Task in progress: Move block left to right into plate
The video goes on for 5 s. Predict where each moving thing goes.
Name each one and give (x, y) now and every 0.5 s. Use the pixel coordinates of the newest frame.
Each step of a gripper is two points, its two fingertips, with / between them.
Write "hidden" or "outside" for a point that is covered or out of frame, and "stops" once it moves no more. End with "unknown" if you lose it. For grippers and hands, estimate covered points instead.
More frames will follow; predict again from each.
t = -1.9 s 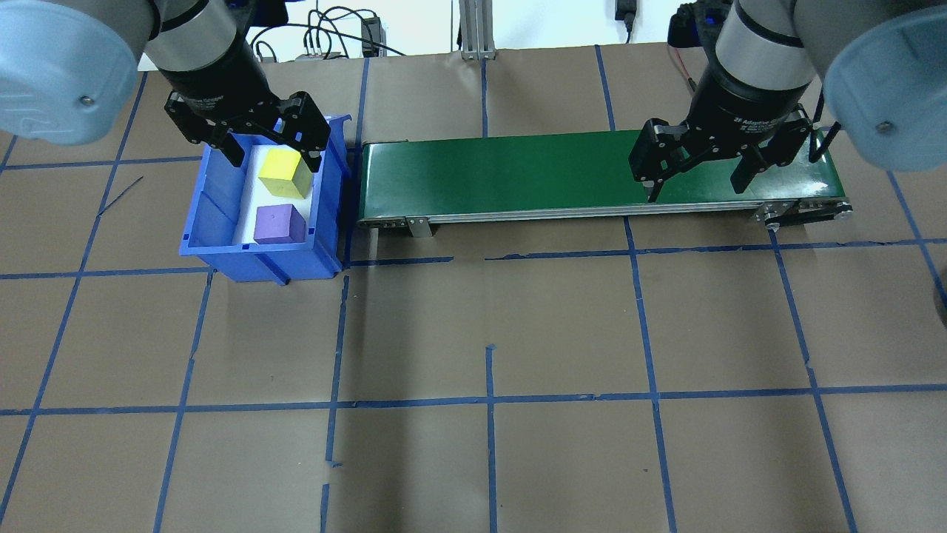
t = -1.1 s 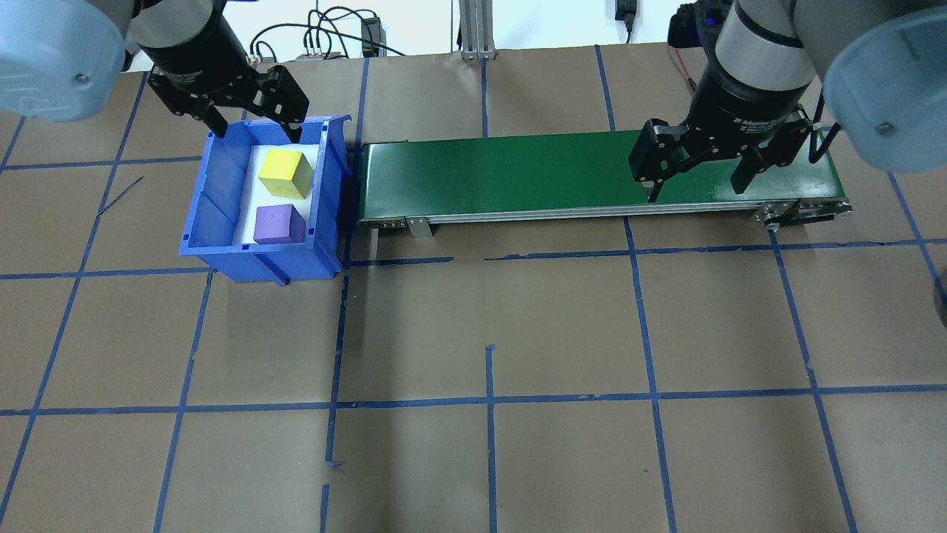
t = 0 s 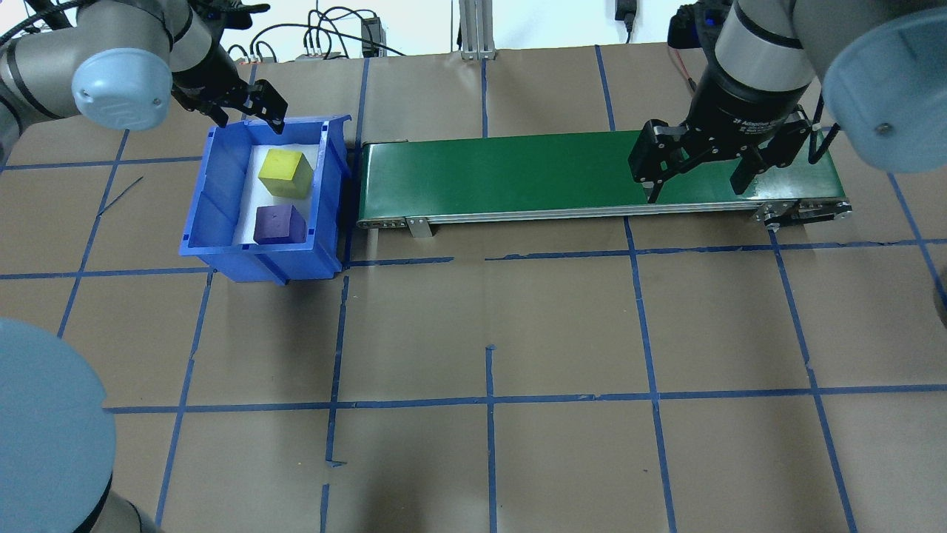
yellow block: (286, 173) (286, 173) (286, 173) (286, 175) (283, 166) (286, 97) (360, 112) (395, 143) (403, 161) (424, 164) (442, 163)
robot's left gripper: (226, 122)/(279, 128) (245, 145)/(294, 150) (254, 163)/(301, 164) (275, 176)/(298, 176) (263, 154)/(288, 154) (273, 97)/(303, 98) (358, 105)/(387, 105) (385, 140)/(412, 140) (374, 158)/(426, 157) (351, 112)/(408, 110) (242, 116)/(300, 113)
robot's right gripper: (652, 196)/(732, 188) (652, 196)/(732, 188) (652, 196)/(732, 188) (652, 196)/(732, 188) (652, 196)/(732, 189) (652, 196)/(732, 188) (655, 192)/(735, 184) (659, 190)/(739, 183) (660, 190)/(740, 183) (660, 189)/(740, 182) (671, 184)/(751, 179)

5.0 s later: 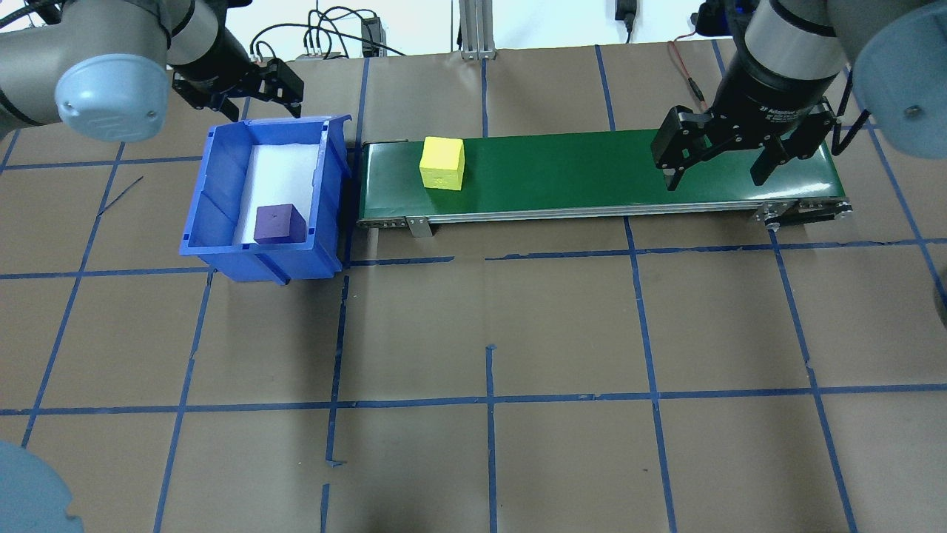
yellow block: (442, 163) (462, 163) (479, 161) (498, 161) (515, 160) (537, 158) (554, 158) (573, 157) (593, 157) (606, 157) (632, 155)
purple block: (280, 225) (280, 225) (280, 225) (280, 225) (280, 225) (263, 154) (307, 110) (342, 121) (366, 136) (375, 142) (398, 160)
robot's left gripper: (241, 117)/(299, 114) (226, 179)/(279, 178) (241, 208)/(292, 206) (253, 227)/(298, 223) (269, 232)/(292, 229) (253, 161)/(279, 159) (292, 106)/(321, 104) (334, 120)/(360, 118) (355, 136)/(381, 135) (348, 145)/(400, 141) (367, 150)/(419, 145)
robot's right gripper: (671, 184)/(751, 179) (695, 174)/(776, 171) (745, 156)/(825, 157) (774, 113)/(840, 121) (751, 115)/(807, 125) (733, 119)/(785, 130) (734, 120)/(786, 130) (752, 129)/(803, 141) (748, 133)/(799, 146) (739, 121)/(785, 130) (735, 121)/(780, 130)

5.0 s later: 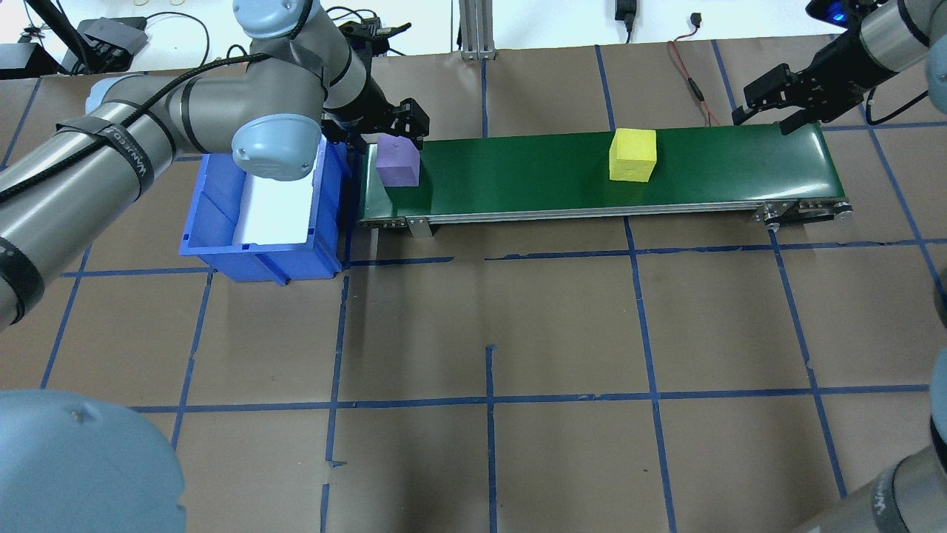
yellow block: (632, 155) (652, 154) (673, 153) (691, 152) (710, 151) (725, 150) (755, 148) (778, 151) (827, 161) hidden hidden
purple block: (398, 160) (418, 160) (438, 159) (456, 158) (475, 158) (488, 157) (516, 157) (534, 155) (556, 154) (578, 153) (596, 152)
robot's left gripper: (367, 149)/(420, 145) (344, 126)/(405, 122) (295, 140)/(364, 138) (262, 163)/(337, 160) (229, 171)/(304, 167) (222, 179)/(297, 175) (220, 184)/(295, 181) (222, 191)/(296, 188) stops
robot's right gripper: (735, 121)/(780, 130) (734, 122)/(779, 132) (732, 124)/(776, 134) (727, 131)/(771, 144) (720, 129)/(763, 144) (722, 128)/(766, 142) (731, 138)/(773, 149) (766, 160)/(787, 163) (806, 164)/(830, 164) (916, 214)/(946, 213) outside

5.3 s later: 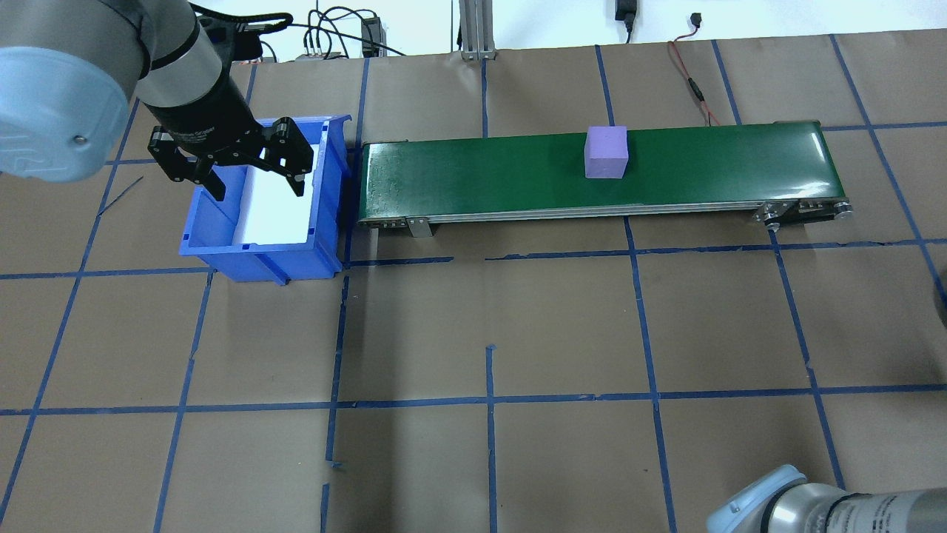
purple block: (605, 152) (623, 151) (646, 150) (665, 150) (679, 148) (703, 147) (729, 146) (751, 145) (766, 144) (795, 149) hidden
robot's right gripper: outside outside outside outside outside (876, 167)/(929, 179) (783, 136)/(828, 154) (754, 122)/(798, 142) (753, 138)/(768, 145) (781, 150)/(794, 153) (866, 176)/(881, 176)

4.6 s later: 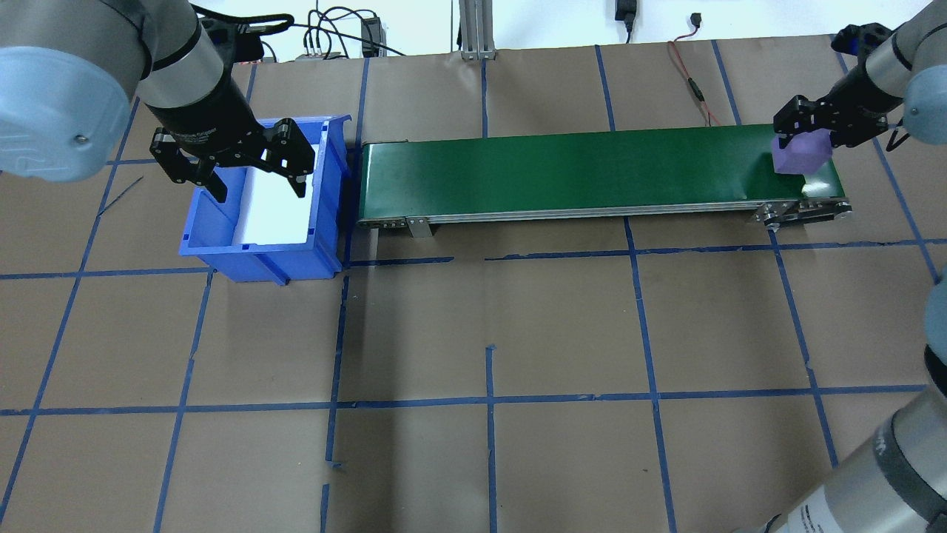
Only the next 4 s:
robot's right gripper: (789, 149)/(803, 152) (893, 189)/(909, 190) outside outside outside outside (821, 177)/(908, 176) (664, 165)/(755, 165) (644, 190)/(728, 194)

